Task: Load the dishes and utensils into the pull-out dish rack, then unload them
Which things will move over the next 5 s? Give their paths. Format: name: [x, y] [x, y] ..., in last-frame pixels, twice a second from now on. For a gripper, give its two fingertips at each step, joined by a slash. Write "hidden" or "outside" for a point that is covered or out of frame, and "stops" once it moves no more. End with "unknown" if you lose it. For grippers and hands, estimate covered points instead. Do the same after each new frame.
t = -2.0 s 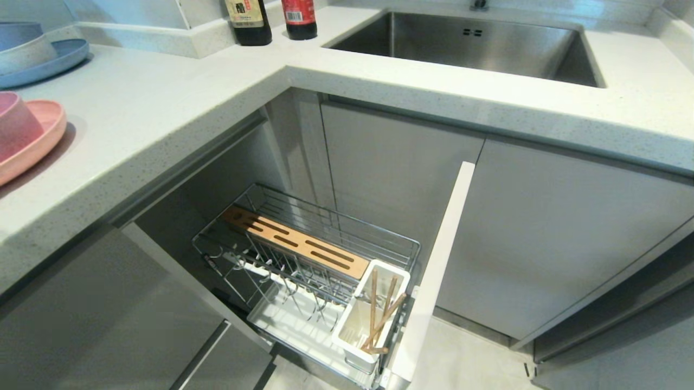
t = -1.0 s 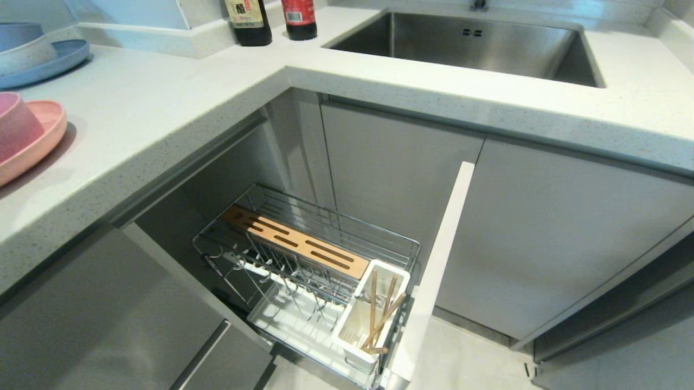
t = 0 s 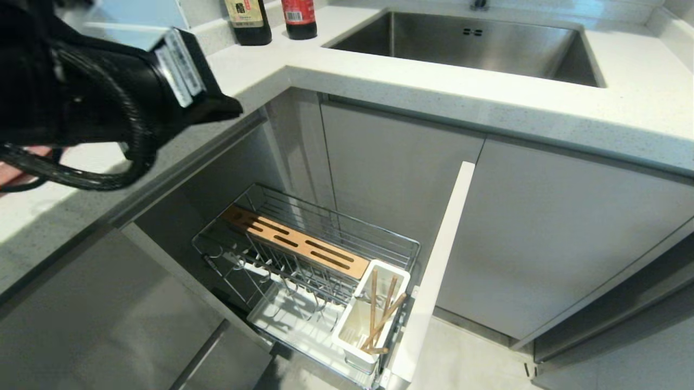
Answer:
metal spoon: [369, 302] [369, 302] [369, 302] [369, 302] [369, 302] [369, 302] [369, 302] [369, 302] [363, 308] [360, 303] [352, 297]
robot's left gripper: [240, 111]/[241, 110] [306, 216]/[307, 215] [321, 295]/[335, 286] [312, 328]/[356, 297] [314, 332]/[362, 295] [326, 336]/[376, 295] [328, 335]/[378, 293] [335, 329]/[374, 297] [355, 313]/[356, 312] [354, 309]/[354, 308] [342, 291]/[343, 291]

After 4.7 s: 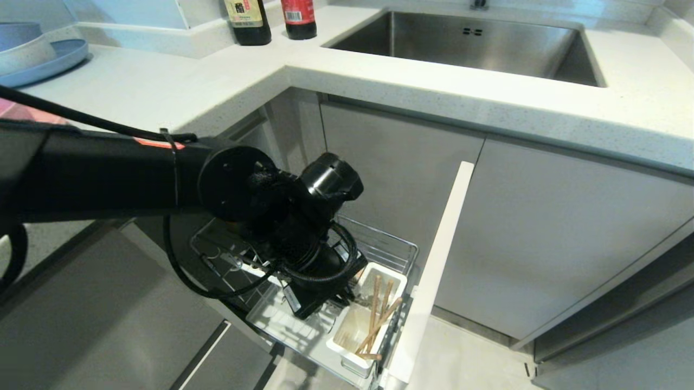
metal spoon: [359, 301] [348, 296] [329, 309] hidden hidden hidden hidden hidden hidden hidden hidden
robot's left gripper: [350, 303]/[351, 303] [335, 290]/[336, 289] [299, 310]/[300, 309] [258, 285]/[259, 284] [112, 131]/[113, 129] outside outside outside outside outside outside

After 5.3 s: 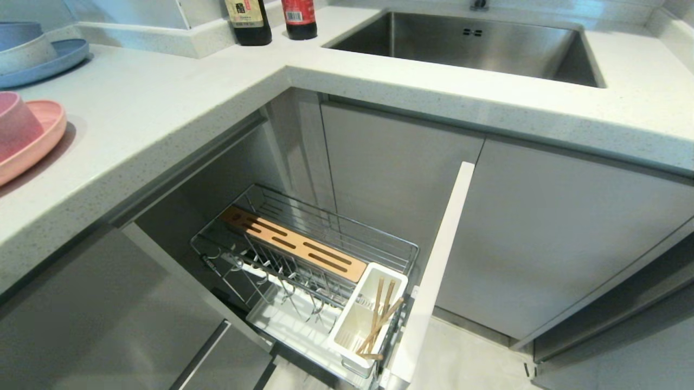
robot's left gripper: outside outside outside outside outside outside outside outside outside [352, 61]/[353, 60] [443, 205]/[445, 205]

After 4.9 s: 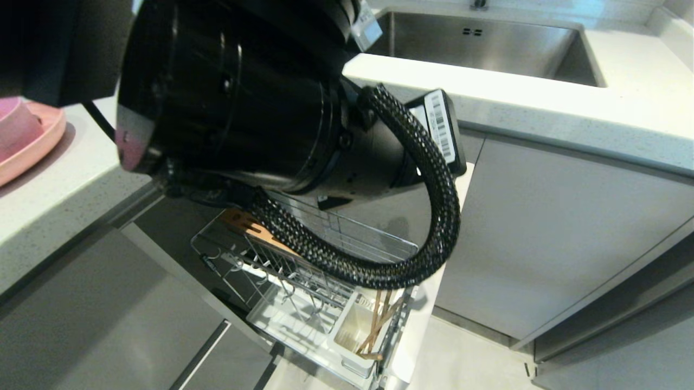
pull-out dish rack drawer: [330, 284] [328, 283] [327, 283] [313, 278] [276, 263] [251, 245] [244, 238] [237, 230] [233, 225] stops
robot's left gripper: [431, 181]/[432, 181] [463, 256]/[465, 256] [459, 306]/[460, 306] [401, 289]/[403, 289] [327, 246]/[328, 247] [258, 221]/[259, 221] [225, 217]/[226, 217] [228, 218]/[229, 218] [240, 176]/[241, 176] outside outside

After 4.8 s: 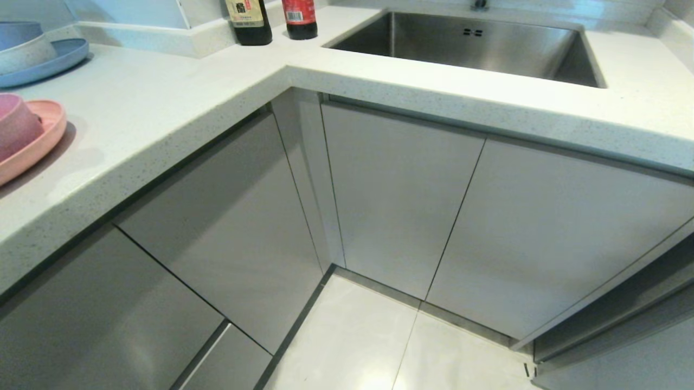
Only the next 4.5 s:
metal spoon: hidden hidden hidden hidden hidden hidden [16, 169] [39, 176] [77, 186] [104, 195]
pull-out dish rack drawer: [233, 225] [233, 225] [233, 225] [233, 225] [233, 225] [240, 232] [255, 249] [266, 266] [275, 281] [280, 293]
pink plate: [22, 141] [23, 141] [24, 141] [24, 141] [24, 141] [30, 151] [55, 168] [91, 180] [125, 191] [146, 200]
pink bowl: [11, 125] [12, 125] [13, 126] [13, 126] [13, 126] [22, 135] [57, 153] [100, 166] [137, 179] [159, 189]

